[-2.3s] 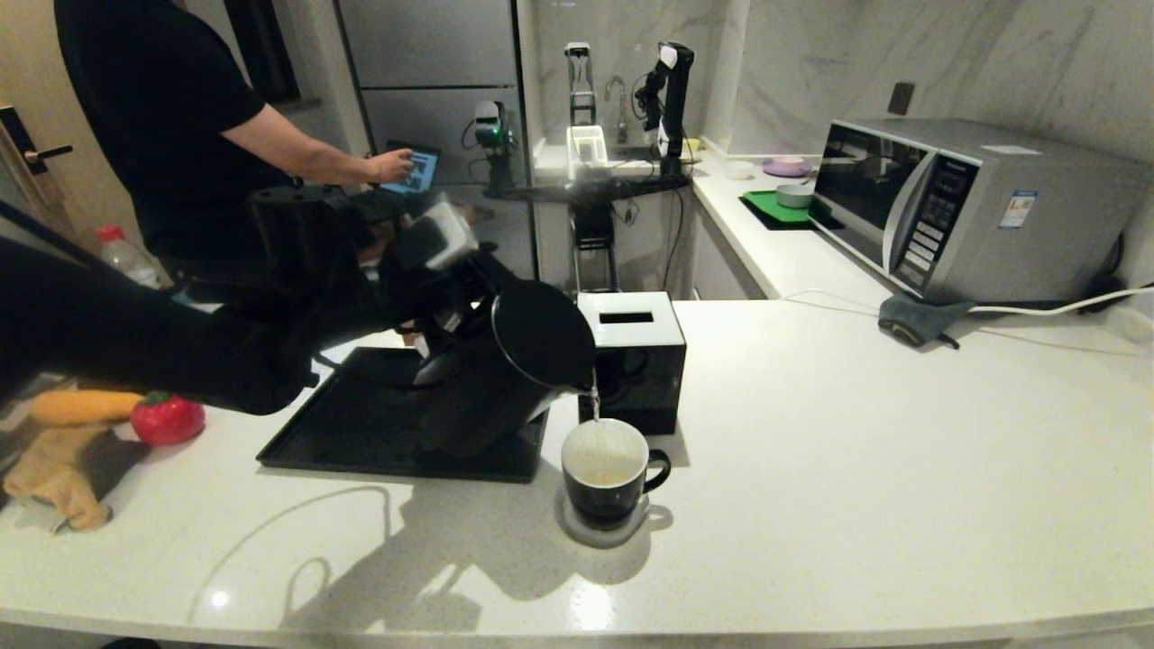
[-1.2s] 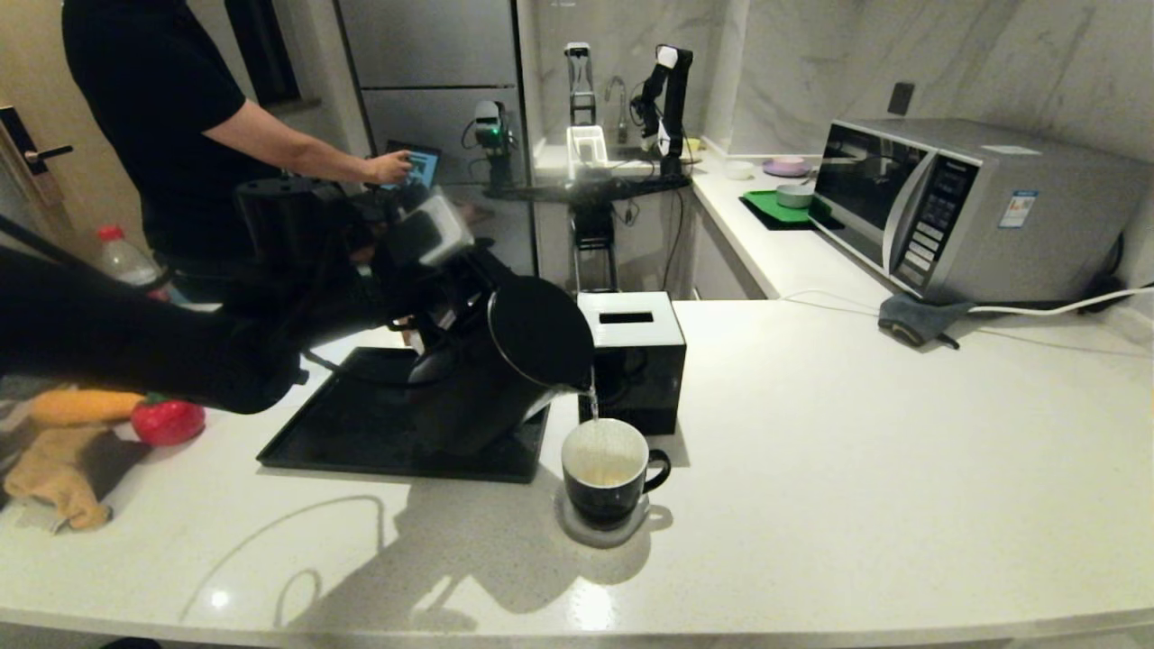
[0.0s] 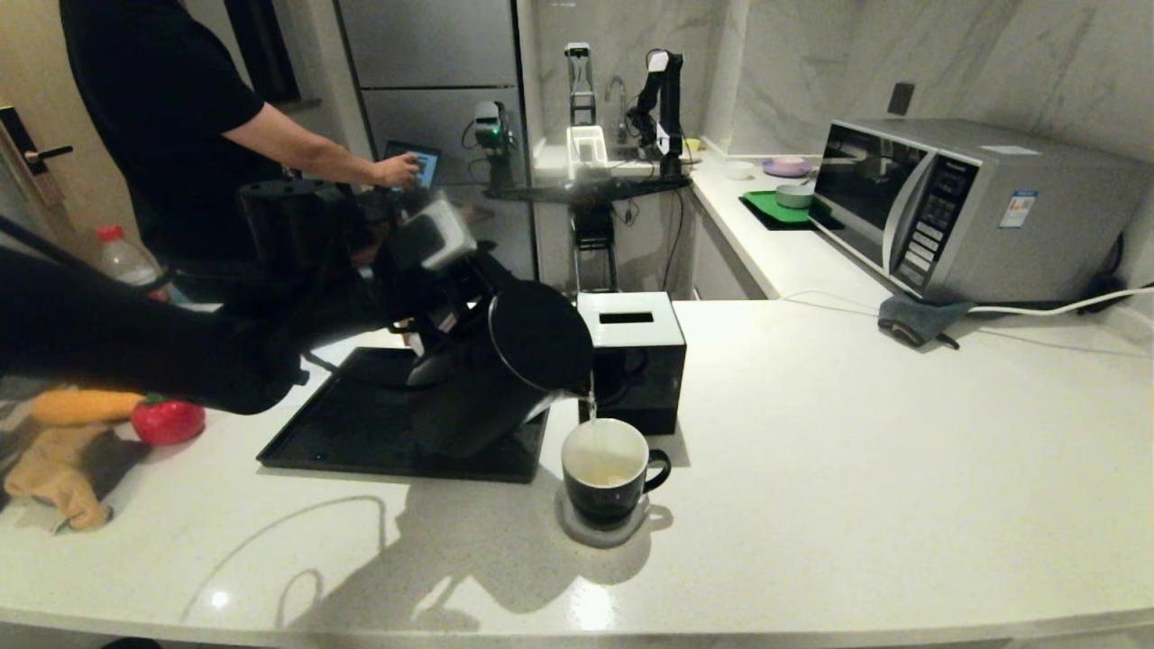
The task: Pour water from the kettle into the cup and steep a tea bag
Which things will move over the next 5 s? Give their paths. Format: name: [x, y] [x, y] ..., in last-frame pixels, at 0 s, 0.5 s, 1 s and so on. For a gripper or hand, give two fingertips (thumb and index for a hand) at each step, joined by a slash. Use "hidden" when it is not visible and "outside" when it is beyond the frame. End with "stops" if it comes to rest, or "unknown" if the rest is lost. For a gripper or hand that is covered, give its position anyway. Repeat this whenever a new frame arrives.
black kettle: [494, 362] [494, 362] [492, 366] [492, 366] [492, 366] [482, 361] [471, 356] [457, 351] [394, 337] [331, 324] [286, 316]
human hand on the right: [415, 157]/[420, 169] [418, 155]/[424, 168] [418, 155]/[424, 168] [416, 149]/[421, 164] [402, 142]/[407, 157] [395, 135]/[402, 151] [389, 128]/[396, 145] [382, 121]/[392, 139] [384, 118]/[398, 135] [385, 115]/[405, 132] [387, 114]/[410, 130]
robot's left gripper: [492, 240]/[508, 263] [493, 240]/[508, 263] [494, 244]/[509, 268] [493, 244]/[508, 268] [492, 244]/[507, 267] [487, 238]/[503, 261] [474, 229]/[491, 251] [440, 226]/[459, 245] [373, 220]/[396, 234] [267, 204]/[295, 212] [181, 222]/[211, 225]

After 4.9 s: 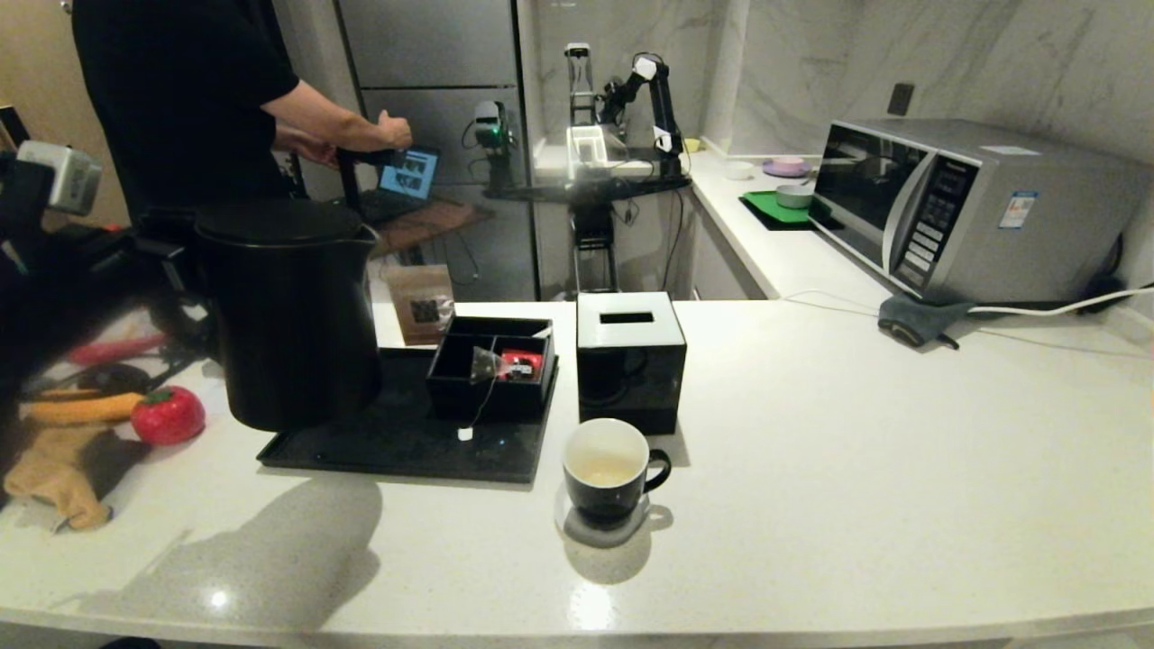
black kettle: [285, 314] [290, 324] [296, 334] [306, 342] [326, 346] [339, 353] [346, 361] stops
human hand on the right: [386, 114]/[409, 130] [389, 116]/[411, 132] [393, 118]/[413, 134] [397, 119]/[415, 136] [403, 118]/[416, 138] [394, 118]/[412, 136] [387, 127]/[401, 143] [394, 144]/[400, 160] [398, 156]/[405, 171] stops
robot's left gripper: [197, 214]/[227, 217] [160, 237]/[190, 238] [192, 268]/[218, 268] [225, 266]/[249, 266] [251, 267]/[274, 268] [266, 280]/[287, 280] [272, 289]/[293, 290] [274, 301]/[295, 300] [268, 307]/[288, 306] stops

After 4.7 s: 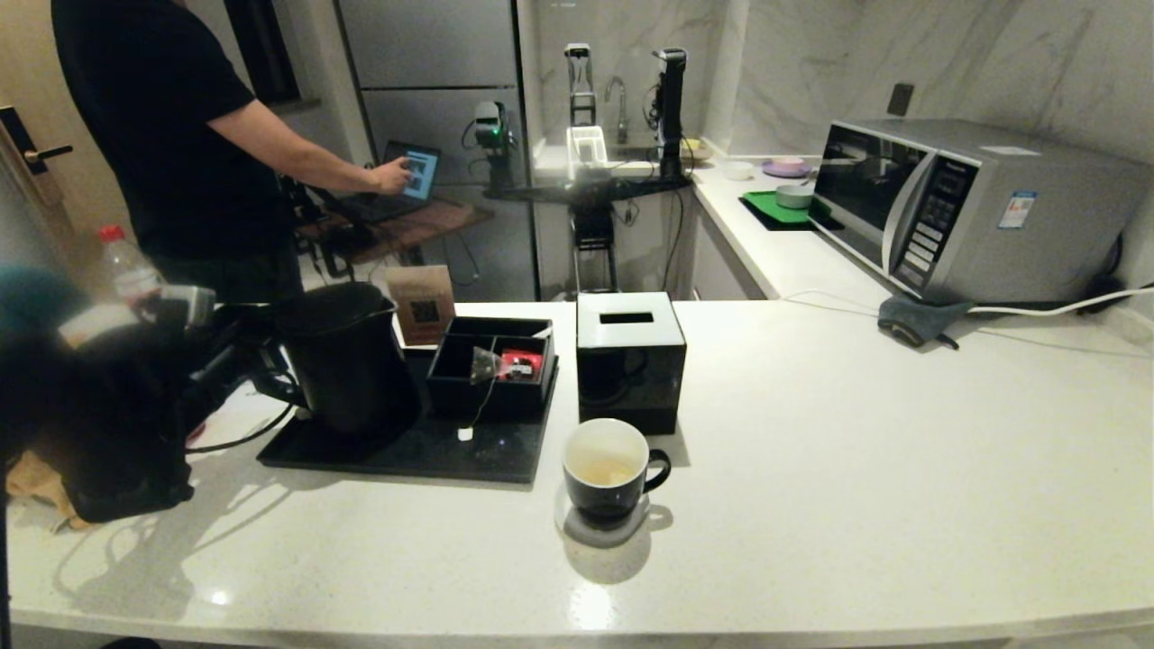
yellow sponge: [694, 144] [694, 144] [694, 144] [694, 144] [694, 144] [694, 144] [694, 144] [694, 144] [693, 143] [681, 141] [652, 139]
human hand on the right: [402, 159]/[411, 173] [399, 154]/[406, 166] [398, 135]/[406, 150] [414, 124]/[424, 140] [423, 121]/[435, 134] [430, 124]/[439, 138] [436, 132]/[444, 147] [439, 135]/[445, 150] [437, 135]/[443, 149] [426, 132]/[435, 146] [405, 124]/[421, 139]
robot's left gripper: [269, 312]/[290, 312] [270, 312]/[291, 311] [259, 314]/[300, 313] [251, 317]/[308, 315] [239, 323]/[303, 320] [220, 330]/[288, 327] [206, 342]/[277, 336] [193, 358]/[266, 351] [206, 374]/[220, 373] [187, 396]/[189, 396] [193, 420]/[195, 420]

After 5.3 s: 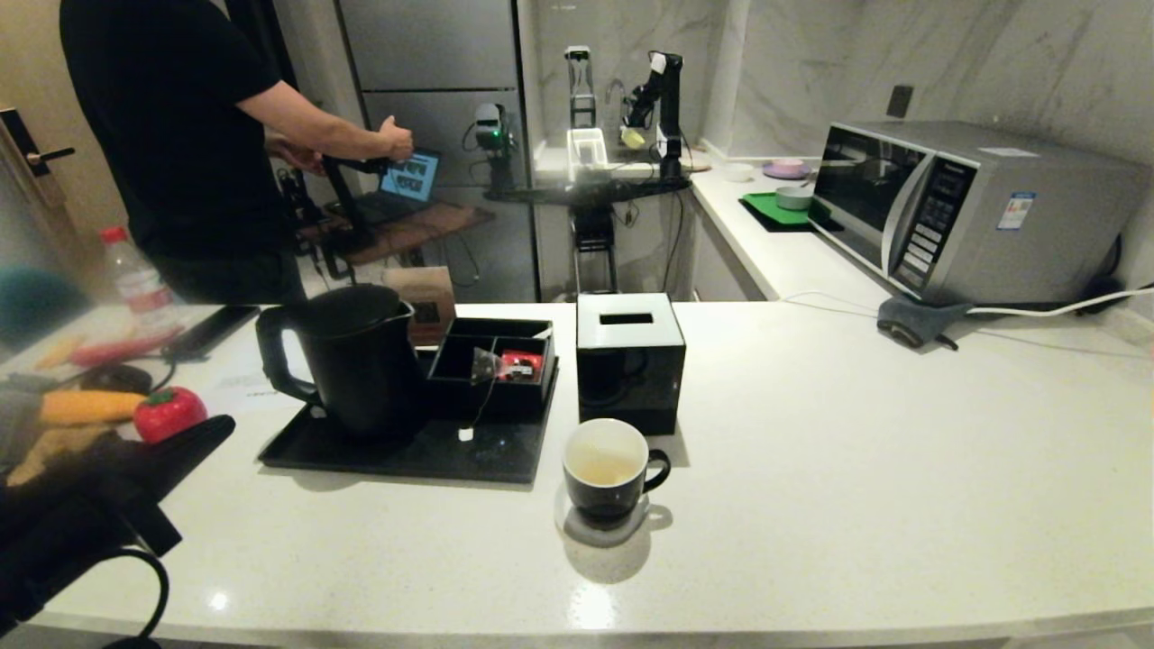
yellow sponge: [633, 137] [622, 131] [617, 126] [615, 123] [615, 121] [612, 126] [610, 126] [608, 126] [608, 128] [621, 128] [638, 122]
human hand on the right: [391, 119]/[411, 135] [412, 119]/[424, 139] [420, 121]/[431, 139] [420, 121]/[431, 139] [418, 121]/[429, 139] [418, 122]/[427, 139] [418, 122]/[428, 139] [418, 121]/[429, 139] [418, 122]/[429, 139] [415, 118]/[426, 136] [408, 129]/[421, 144]
robot's left gripper: [230, 417]/[232, 417] [251, 411]/[253, 412] [248, 461]/[249, 462] [323, 501]/[325, 502] [417, 466]/[418, 467] [435, 442]/[437, 443] [426, 419]/[427, 420] [415, 404]/[417, 404] [412, 385]/[414, 386] [426, 374]/[428, 375] [460, 360]/[462, 361]

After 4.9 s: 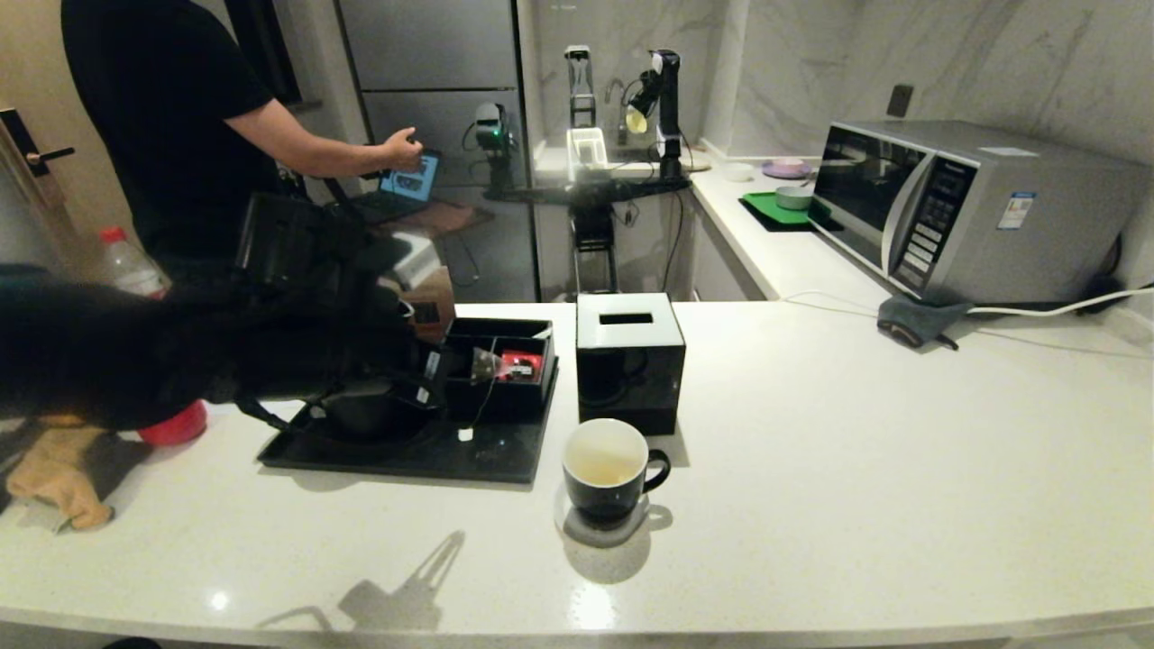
yellow sponge: [637, 119] [649, 137] [678, 130] [683, 132] [688, 136] [695, 142] stops
human hand on the right: [411, 130]/[422, 146] [389, 123]/[413, 136] [404, 128]/[415, 144] [412, 133]/[424, 149] [421, 138]/[434, 153] [426, 140]/[438, 155] [423, 136]/[433, 152] [404, 132]/[413, 143] [398, 135]/[409, 144] [408, 119]/[419, 130] [440, 115]/[449, 133]
human hand on the left: outside outside outside outside outside outside outside outside outside [307, 146]/[312, 158] [362, 139]/[361, 155]
robot's left gripper: [457, 363]/[459, 363] [469, 358]/[471, 358] [450, 356]/[488, 369] [443, 344]/[499, 361] [441, 342]/[503, 358] [445, 348]/[507, 364] [450, 345]/[513, 361] [453, 346]/[515, 362] stops

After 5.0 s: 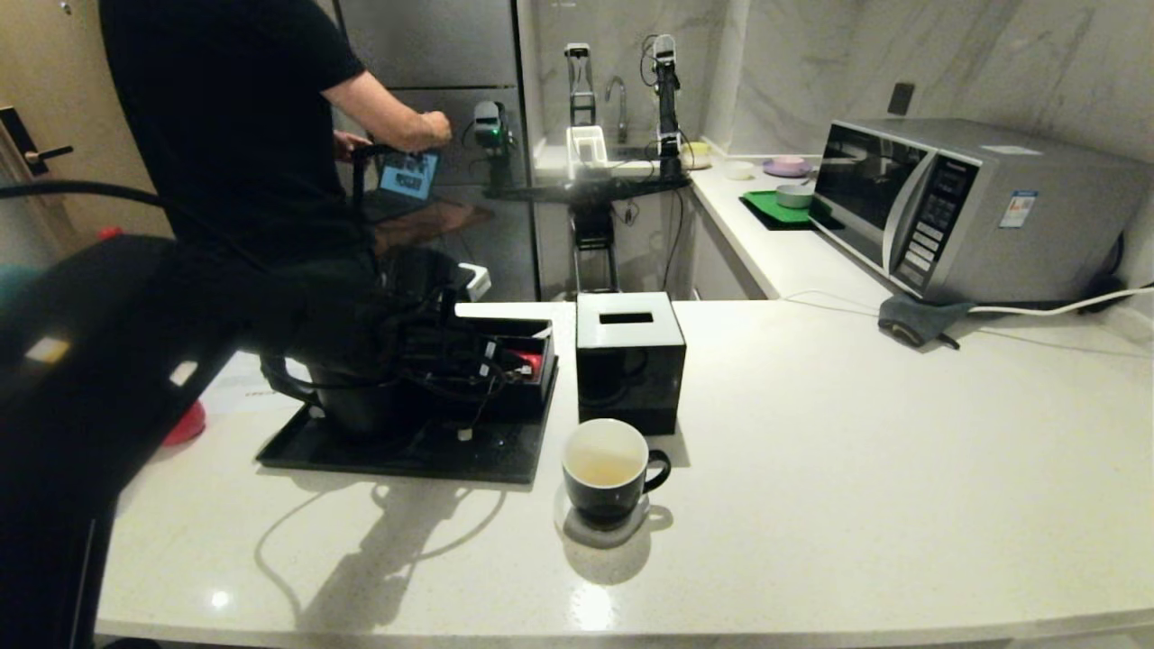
tea bag: [487, 368] [490, 368] [485, 358] [479, 347] [468, 332] [455, 316] [444, 304] [443, 313] [442, 322] [453, 336] [483, 365]
human hand on the right: [440, 115]/[449, 133] [460, 131]/[466, 147] [461, 135]/[465, 150] [460, 138]/[464, 153] [462, 134]/[465, 149] [466, 128]/[467, 145] stops
human hand on the left: [362, 139]/[361, 155] [390, 146]/[395, 158] [393, 147]/[399, 159] [395, 148]/[402, 160] outside outside outside outside outside [400, 153]/[407, 168] [400, 153]/[407, 168]
robot's left gripper: [461, 346]/[520, 361] [481, 353]/[499, 357] [489, 354]/[490, 354] [485, 335]/[487, 335] [472, 298]/[474, 299] [466, 282]/[468, 282] [446, 274]/[448, 275] [437, 267]/[440, 268] [438, 286]/[440, 287] [476, 296]/[478, 297] [506, 325]/[508, 326]

